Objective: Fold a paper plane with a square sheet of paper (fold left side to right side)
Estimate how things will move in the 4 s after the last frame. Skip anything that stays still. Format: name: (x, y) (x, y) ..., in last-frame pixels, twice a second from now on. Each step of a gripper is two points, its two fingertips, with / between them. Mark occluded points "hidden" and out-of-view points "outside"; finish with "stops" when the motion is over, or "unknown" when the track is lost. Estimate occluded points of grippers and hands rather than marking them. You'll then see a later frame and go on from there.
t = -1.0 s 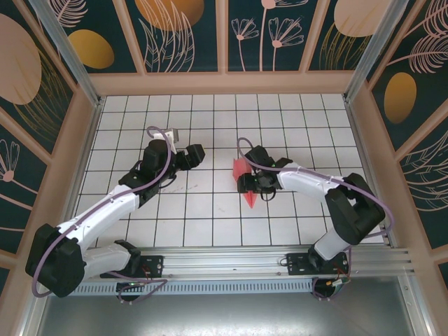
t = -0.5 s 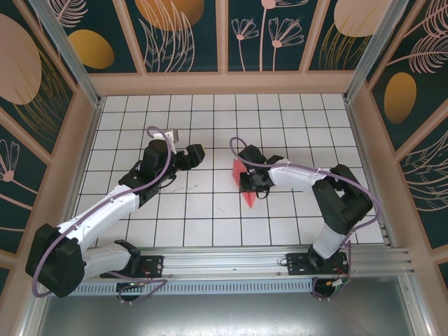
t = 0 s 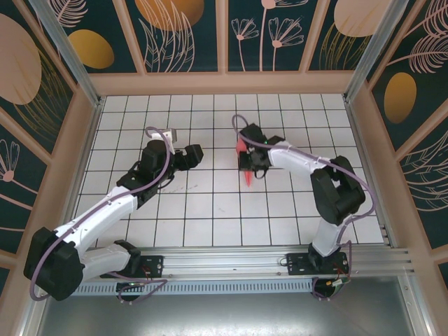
red paper plane: (246, 158) (246, 135) (247, 139) stops
robot's left gripper: (180, 152)/(199, 148) (178, 152)/(198, 149) (179, 151)/(198, 148) (176, 150)/(197, 146) (172, 149)/(194, 144) (133, 141)/(154, 129) (110, 162)/(134, 153) (118, 156)/(143, 152) (117, 154)/(142, 149)
robot's right gripper: (247, 166)/(248, 166) (248, 143)/(248, 143) (247, 147)/(249, 147) (244, 150)/(251, 149) (243, 141)/(254, 140) (290, 135)/(312, 140) (309, 153)/(331, 161) (304, 152)/(327, 157) (304, 150)/(328, 155)

